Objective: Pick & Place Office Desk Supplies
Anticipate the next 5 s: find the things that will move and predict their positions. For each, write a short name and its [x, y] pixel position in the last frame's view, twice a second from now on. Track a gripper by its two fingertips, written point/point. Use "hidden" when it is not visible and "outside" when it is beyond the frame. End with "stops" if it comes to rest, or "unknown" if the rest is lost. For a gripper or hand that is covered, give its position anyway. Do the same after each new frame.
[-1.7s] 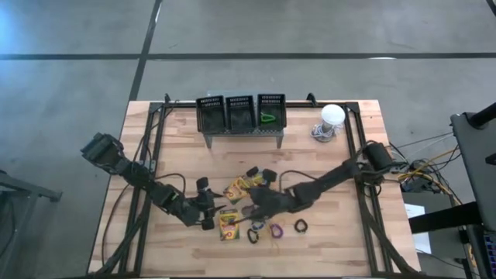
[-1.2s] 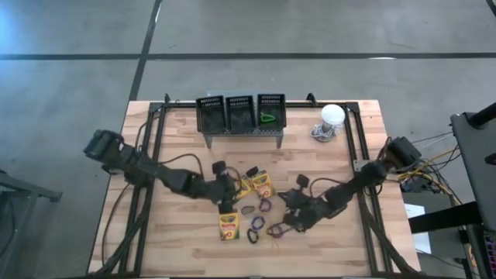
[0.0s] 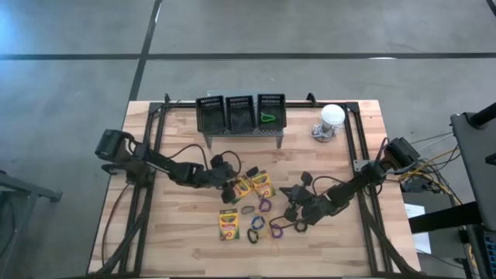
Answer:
yellow elastic band: [243, 184] [243, 185] [244, 168] [244, 140] [247, 121] [244, 108] [239, 112] stops
robot's left gripper: [238, 174]/[240, 182] [240, 177]/[242, 184] [241, 181]/[241, 181] [239, 138]/[239, 138] [242, 109]/[242, 109] [239, 103]/[239, 103] [233, 103]/[239, 111] [245, 129]/[248, 140] [246, 201]/[244, 213] [246, 215]/[242, 226] [240, 223]/[235, 234]

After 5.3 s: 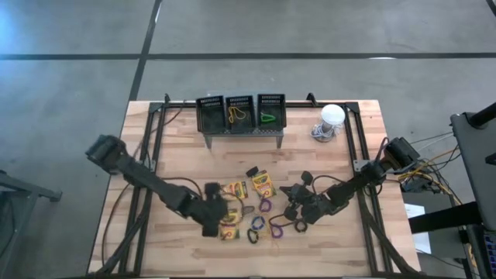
robot's left gripper: [225, 203]/[225, 213] [229, 183]/[230, 196] [225, 180]/[227, 190] [226, 185]/[226, 187] [229, 186]/[229, 186] [243, 194]/[243, 194] [253, 187]/[253, 188] stops
robot's right gripper: [280, 188]/[280, 188] [280, 188]/[280, 188] [280, 187]/[280, 187] [280, 187]/[280, 187] [278, 184]/[278, 184] [269, 184]/[272, 178] [263, 190]/[267, 183] [263, 190]/[265, 183] [264, 195]/[266, 187] [280, 197]/[285, 190] [269, 198]/[274, 190]

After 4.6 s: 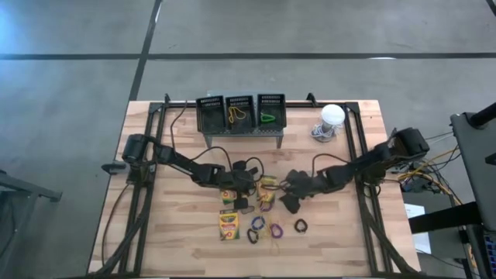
yellow crayon box: [267, 189] [266, 189] [265, 189] [265, 184] [267, 191] [268, 194] [268, 194] [268, 194] [267, 193] [255, 180] [234, 144]
robot's left gripper: [254, 186]/[254, 187] [255, 186]/[255, 187] [256, 186]/[256, 187] [252, 180]/[252, 180] [246, 171]/[246, 172] [260, 180]/[258, 191] [264, 185]/[262, 197] [268, 188]/[265, 199] [266, 192]/[266, 195] [259, 180]/[259, 182] [223, 117]/[224, 120]
robot's right gripper: [278, 199]/[283, 192] [268, 196]/[273, 189] [260, 198]/[264, 190] [262, 192]/[264, 188] [264, 194]/[264, 192] [265, 194]/[265, 192] [264, 194]/[265, 192] [264, 194]/[265, 192] [263, 197]/[264, 193] [275, 202]/[279, 191] [276, 198]/[281, 187]

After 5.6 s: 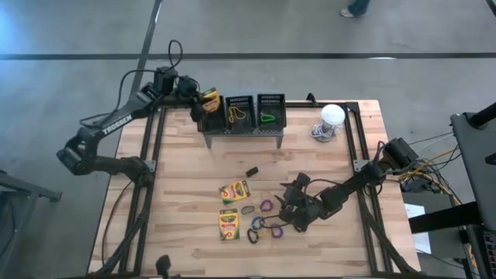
yellow crayon box: [208, 101] [208, 103] [209, 107] [211, 113] [213, 119] stops
robot's left gripper: [210, 99]/[211, 101] [209, 98]/[211, 101] [208, 92]/[211, 97] [209, 89]/[212, 95] [194, 92]/[197, 98] [199, 118]/[201, 124] [186, 102]/[190, 107] [193, 115]/[193, 115] [199, 110]/[199, 110] [184, 107]/[184, 107] [201, 182]/[201, 182]

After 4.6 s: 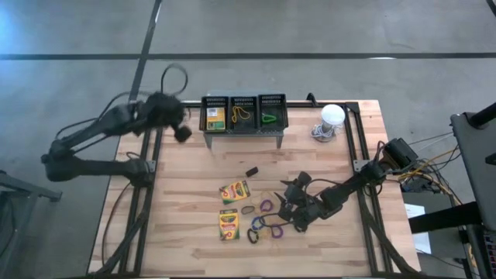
small black eraser: [252, 171] [252, 171] [252, 171] [252, 171] [252, 171] [252, 171] [252, 171] [251, 172] [250, 163] [246, 142] [244, 138]
robot's left gripper: [185, 116]/[185, 116] [199, 200]/[199, 200] [200, 218]/[200, 218] [214, 218]/[214, 218] [218, 216]/[217, 219] [217, 213]/[216, 220] [219, 209]/[219, 215] stops
robot's right gripper: [274, 192]/[280, 182] [271, 199]/[276, 189] [256, 218]/[256, 210] [241, 223]/[241, 222] [242, 218]/[242, 214] [265, 193]/[269, 183] [256, 178]/[258, 166] [247, 177]/[248, 168] [250, 174]/[250, 174] [242, 139]/[242, 139] [242, 145]/[242, 144]

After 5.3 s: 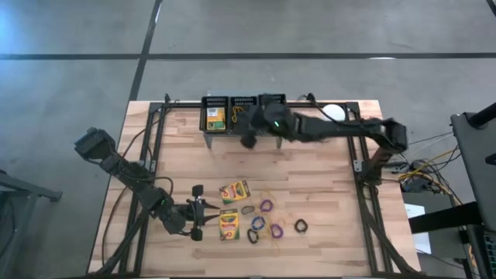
black hair tie: [301, 226] [301, 226] [301, 226] [301, 226] hidden [301, 226] [301, 226] [301, 226] [299, 224] [266, 162] [268, 110]
robot's right gripper: [238, 115]/[238, 115] [239, 108]/[244, 102] [237, 155]/[239, 145] [269, 206]/[270, 199] [282, 209]/[286, 199] [296, 236]/[296, 224] [299, 241]/[300, 230] [298, 235]/[299, 226] [295, 227]/[295, 227] [261, 164]/[261, 163] [268, 109]/[269, 108]

